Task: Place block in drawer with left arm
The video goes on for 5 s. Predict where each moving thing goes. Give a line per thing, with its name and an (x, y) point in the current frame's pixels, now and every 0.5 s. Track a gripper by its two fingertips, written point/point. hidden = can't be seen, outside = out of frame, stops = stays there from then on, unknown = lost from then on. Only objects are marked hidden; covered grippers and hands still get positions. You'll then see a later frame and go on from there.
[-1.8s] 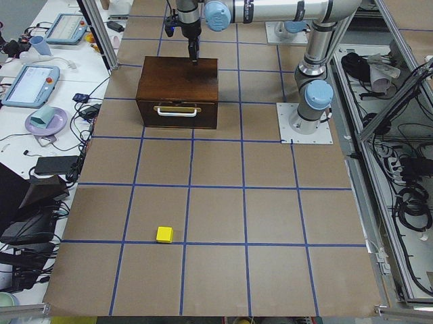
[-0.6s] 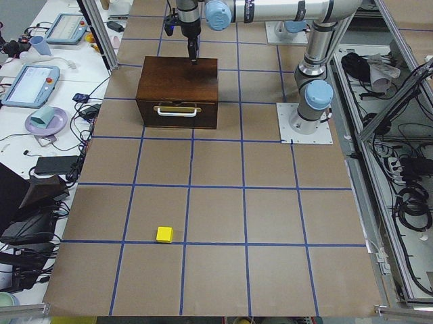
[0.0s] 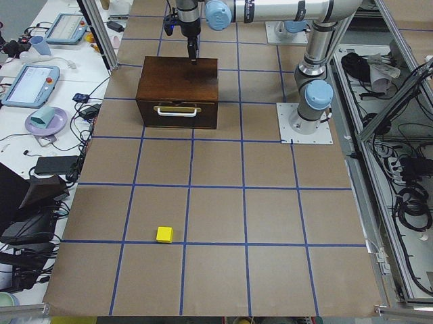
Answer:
robot's left gripper: (195, 65)/(196, 51) (194, 65)/(195, 51) (192, 68)/(193, 54) (186, 79)/(186, 63) (180, 101)/(181, 82) (173, 120)/(178, 101) (172, 129)/(177, 110) (175, 131)/(179, 112) (177, 131)/(181, 112) stops

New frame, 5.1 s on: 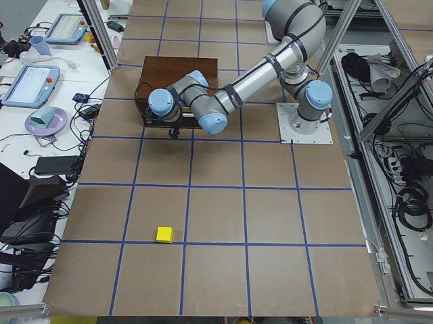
wooden drawer with white handle: (178, 99) (178, 99) (178, 99) (178, 100) (177, 101) (177, 102) (177, 104) (177, 105) (177, 107) (177, 109) (177, 110)
robot's left gripper: (178, 133)/(181, 114) (179, 133)/(180, 114) (179, 133)/(180, 114) (179, 134)/(180, 115) (175, 136)/(177, 117) (175, 137)/(177, 118) (174, 139)/(177, 120) (172, 141)/(175, 122) (170, 142)/(174, 123) (170, 144)/(173, 125) (168, 146)/(172, 127)

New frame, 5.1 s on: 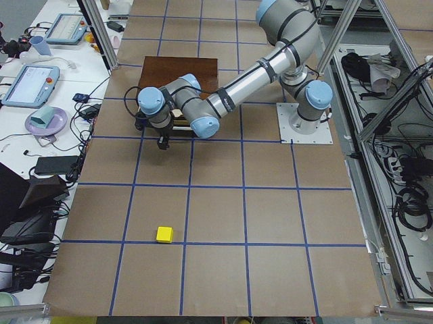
wooden drawer with white handle: (177, 111) (176, 113) (176, 115) (175, 117) (175, 120) (175, 122) stops
robot's left gripper: (167, 146)/(172, 128) (166, 148)/(171, 130) (164, 152)/(170, 133) (162, 154)/(169, 135) (160, 157)/(168, 139) (160, 158)/(167, 140) (160, 159)/(167, 140) (160, 159)/(168, 140) stops

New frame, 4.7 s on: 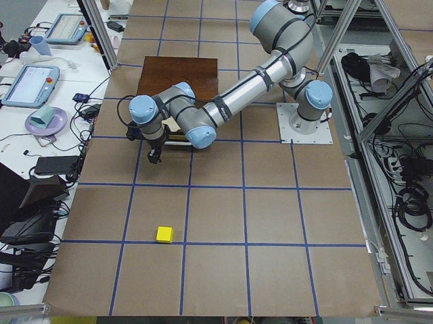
yellow block: (164, 234) (164, 234) (164, 234) (164, 234) (164, 234) (164, 234) (164, 234) (164, 230) (162, 219) (161, 202) (163, 161)
robot's left gripper: (159, 160)/(167, 142) (161, 163)/(167, 144) (160, 180)/(164, 159) (159, 203)/(161, 181) (157, 228)/(159, 206) (157, 242)/(159, 219) (159, 243)/(160, 221) (161, 243)/(162, 225) (160, 238)/(161, 225) (154, 206)/(156, 193) (153, 152)/(155, 140)

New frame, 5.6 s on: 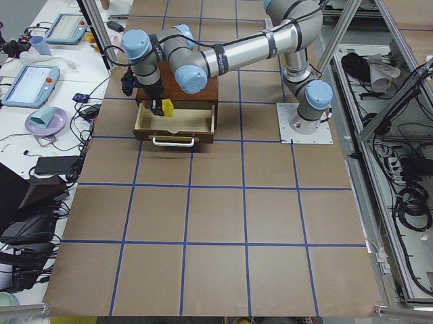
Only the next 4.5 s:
yellow block: (166, 108) (168, 114) (170, 120) (171, 123) stops
robot's left gripper: (162, 115)/(163, 105) (167, 119)/(169, 109) (168, 127)/(169, 117) (166, 127)/(169, 110) (164, 110)/(166, 93) (169, 84)/(170, 68) (178, 63)/(178, 48) (188, 60)/(189, 46) (197, 61)/(196, 47) (198, 61)/(198, 48)

